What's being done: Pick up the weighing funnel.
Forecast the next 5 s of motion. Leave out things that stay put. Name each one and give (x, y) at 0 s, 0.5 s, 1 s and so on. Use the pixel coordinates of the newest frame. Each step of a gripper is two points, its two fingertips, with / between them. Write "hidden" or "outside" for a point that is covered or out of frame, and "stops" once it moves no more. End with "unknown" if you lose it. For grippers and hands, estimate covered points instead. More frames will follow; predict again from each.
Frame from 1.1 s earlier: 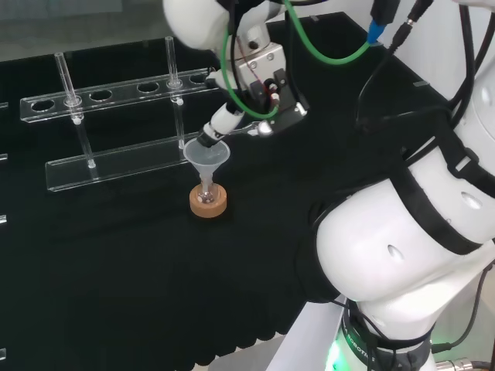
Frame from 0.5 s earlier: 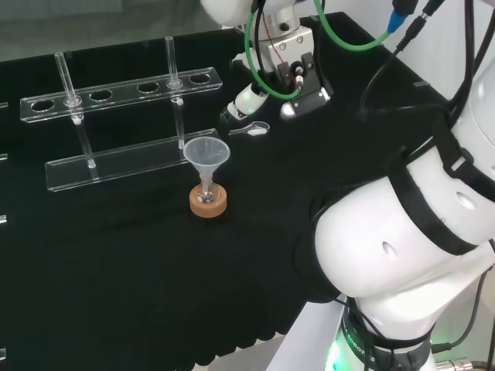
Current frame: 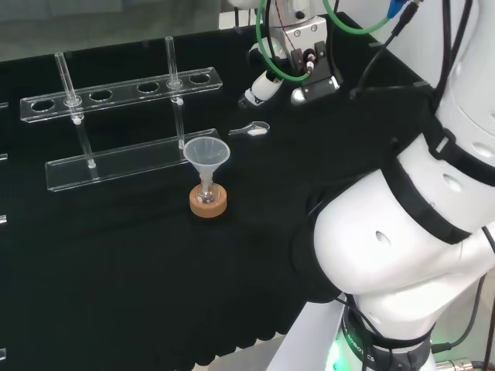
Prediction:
robot gripper: (243, 104)/(251, 57) (252, 105)/(256, 61) (253, 111)/(255, 70) (255, 120)/(255, 81) (256, 129)/(254, 90) (253, 133)/(251, 97) (253, 134)/(249, 102) (254, 135)/(250, 104) (255, 138)/(251, 106) (256, 140)/(252, 109) (256, 142)/(252, 112)

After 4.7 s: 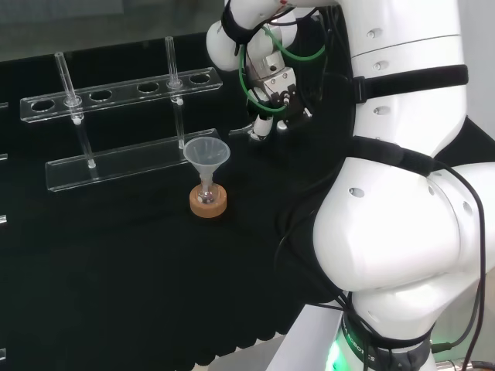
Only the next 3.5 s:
small glass weighing funnel: (251, 129) (251, 129) (251, 129) (251, 129) (251, 129) (250, 130) (255, 129) (266, 117)
robot gripper: (255, 141)/(252, 111) (256, 142)/(253, 112) (257, 143)/(253, 114) (257, 143)/(254, 114) (256, 143)/(253, 115) (254, 142)/(252, 122) (258, 139)/(256, 124) (270, 127)/(268, 113)

